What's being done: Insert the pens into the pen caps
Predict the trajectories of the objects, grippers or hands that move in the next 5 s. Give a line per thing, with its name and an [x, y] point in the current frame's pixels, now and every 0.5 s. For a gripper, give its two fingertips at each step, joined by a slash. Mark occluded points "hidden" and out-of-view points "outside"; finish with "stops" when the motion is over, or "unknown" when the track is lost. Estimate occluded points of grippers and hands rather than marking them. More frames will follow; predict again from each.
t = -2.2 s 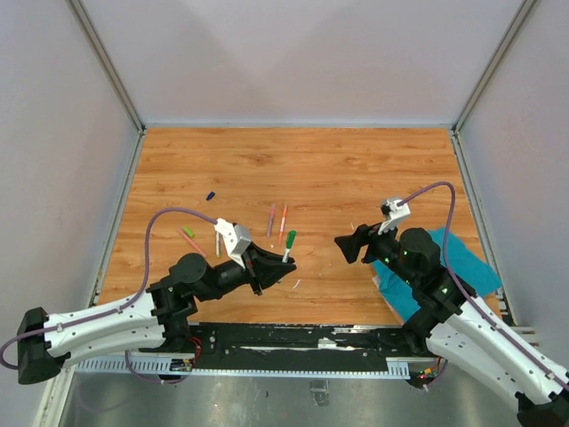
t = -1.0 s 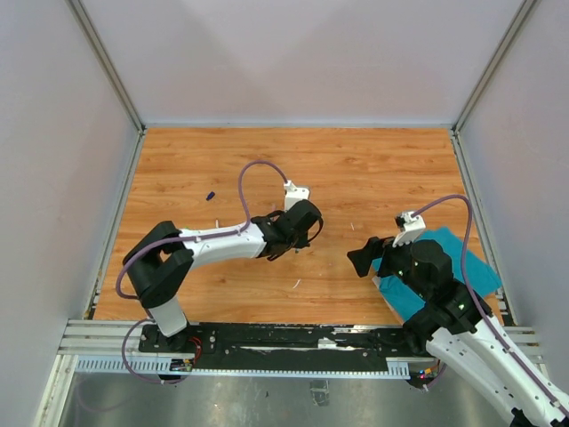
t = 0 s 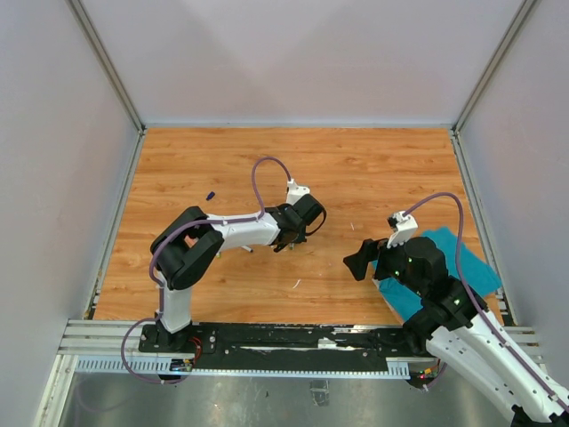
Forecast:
robot's left gripper: [292, 233]/[295, 234] [291, 232]/[295, 233] [288, 228]/[296, 229] [266, 214]/[275, 215] [197, 229]/[206, 225] [185, 231]/[192, 227] [183, 230]/[188, 227] [185, 231]/[190, 228] [189, 229]/[193, 227] [203, 217]/[206, 216] [263, 236]/[265, 236]

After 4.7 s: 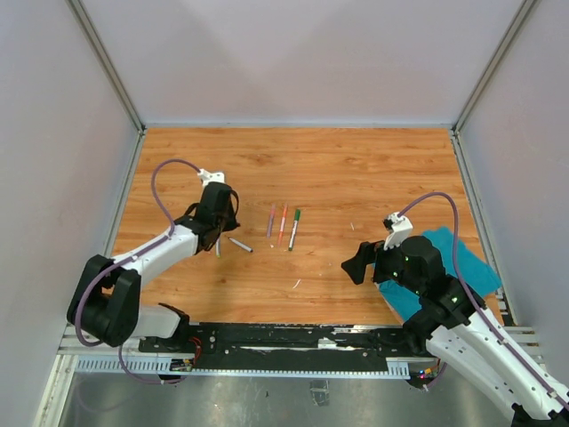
slim white pen: [218, 238] [218, 238] [218, 238] hidden hidden [218, 238] hidden [250, 209] [286, 226] [311, 237] [315, 237]
robot's left gripper: [231, 218]/[234, 218] [278, 255]/[280, 256] [276, 257]/[284, 259] [241, 234]/[249, 233] [213, 246]/[221, 244] [213, 249]/[220, 247] [217, 245]/[219, 245] [234, 220]/[236, 219] [291, 242]/[292, 242] [307, 251]/[309, 252] [310, 252]/[311, 253]
robot's right gripper: [343, 264]/[369, 256] [343, 264]/[368, 257] [342, 264]/[368, 257] [342, 264]/[368, 257] [342, 264]/[368, 257] [342, 264]/[368, 257] [342, 264]/[368, 257] [343, 259]/[368, 252] [333, 238]/[352, 233] [320, 231]/[330, 231] [313, 233]/[318, 234]

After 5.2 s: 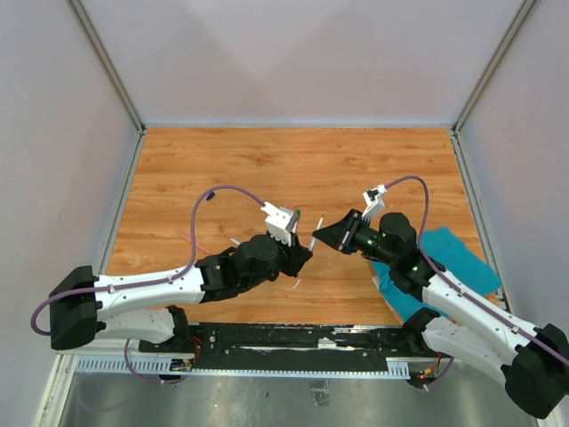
light green pen cap: hidden hidden hidden hidden [279, 262] [279, 262] [279, 262] hidden [279, 262] [279, 262] [293, 265]
slim white pen: [315, 237] [313, 237] [306, 235] [295, 231] [255, 210] [224, 205] [206, 202] [201, 203] stops
robot's left gripper: [310, 251]/[312, 252] [307, 249]/[315, 254] [312, 253]/[314, 253] [301, 247]/[302, 248] [254, 218]/[255, 218] [227, 221]/[229, 221] [211, 216]/[212, 216] [205, 218]/[207, 218] stops
robot's right gripper: [314, 233]/[315, 234] [312, 235]/[313, 235] [310, 237]/[311, 237] [313, 236]/[322, 234] [320, 244]/[339, 240] [288, 254]/[314, 253] [271, 261]/[294, 262] [274, 264]/[289, 264] [275, 262]/[287, 263] [278, 262]/[284, 263] [295, 269]/[298, 268]

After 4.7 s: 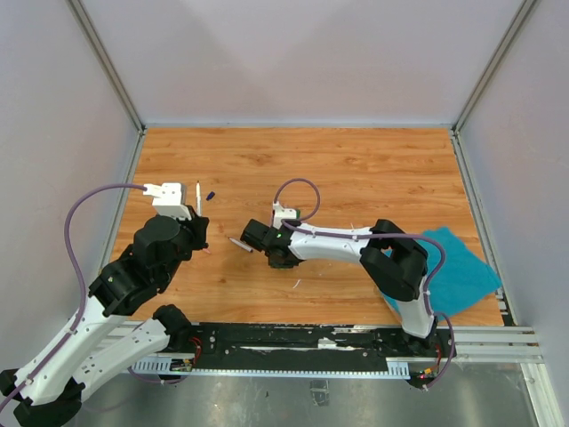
light green pen cap: [279, 262] [306, 266] [322, 269] [323, 269] [323, 269] [328, 270] hidden [325, 231] [318, 221] [311, 209] [307, 205]
slim white pen: [199, 204] [201, 204] [202, 204] [203, 204] [204, 204] [207, 204] [231, 204] [275, 222] [284, 228] [291, 233] [293, 235]
robot's left gripper: [205, 217]/[207, 217] [206, 218]/[208, 218] [207, 218]/[209, 218] [208, 218]/[210, 218] [209, 218]/[210, 218] [212, 218]/[213, 218] [234, 218]/[235, 218] [278, 238]/[279, 239] [292, 248]/[293, 249] [298, 248]/[299, 249] [298, 249]/[299, 250]
robot's right gripper: [282, 262]/[285, 262] [309, 273]/[312, 271] [321, 270]/[324, 269] [320, 272]/[323, 271] [318, 271]/[322, 269] [323, 270]/[324, 269] [329, 248]/[330, 247] [324, 231]/[326, 231] [306, 223]/[307, 223] [308, 207]/[308, 206] [306, 203]/[306, 203]

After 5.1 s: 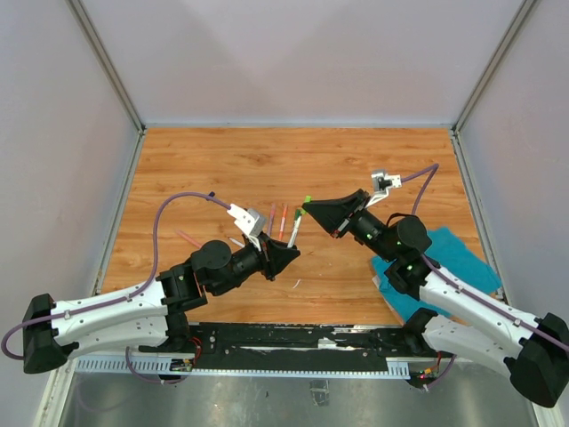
light green pen cap: [306, 205] [304, 204] [302, 206] [299, 209] [297, 214] [296, 214] [295, 215] [296, 217] [297, 219] [297, 222] [296, 226]
robot's right gripper: [305, 203]/[306, 202] [303, 202]/[304, 201] [300, 203]/[300, 203] [297, 209]/[298, 208] [294, 216]/[295, 215] [309, 225]/[314, 216] [317, 202]/[332, 193] [292, 209]/[303, 201] [288, 207]/[293, 203] [288, 211]/[290, 210] [288, 217]/[289, 216]

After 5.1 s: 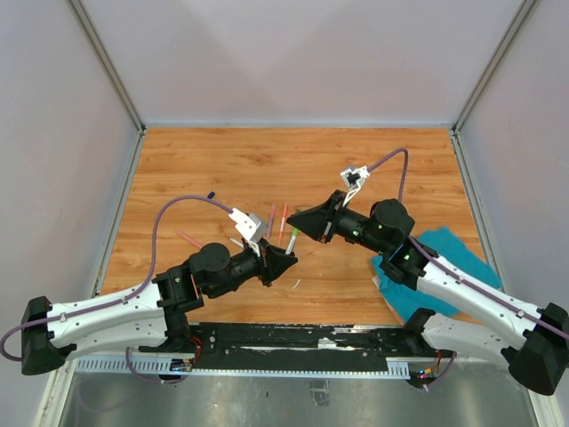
light green pen cap: [296, 228] [293, 237] [291, 247] [292, 238] [292, 230] [292, 226] [295, 224] [298, 220] [301, 215] [303, 210] hidden
slim white pen: [291, 246] [289, 254] [285, 263] [287, 255] [288, 248] [288, 245] [291, 242] [294, 239] [296, 237] hidden [300, 230]
robot's left gripper: [295, 255]/[296, 256] [294, 262]/[295, 263] [290, 271]/[291, 272] [298, 263]/[299, 264] [293, 259]/[294, 260] [292, 256]/[294, 256] [293, 252]/[294, 253] [294, 250]/[296, 251] [299, 245]/[301, 245] [299, 241]/[301, 241] [306, 237]/[308, 237]
robot's right gripper: [287, 221]/[289, 219] [284, 230]/[286, 228] [282, 241]/[284, 239] [289, 237]/[295, 232] [319, 232]/[336, 220] [349, 220]/[370, 215] [361, 228]/[391, 225] [363, 231]/[394, 229] [364, 233]/[396, 231] [368, 236]/[400, 235] [371, 238]/[403, 237]

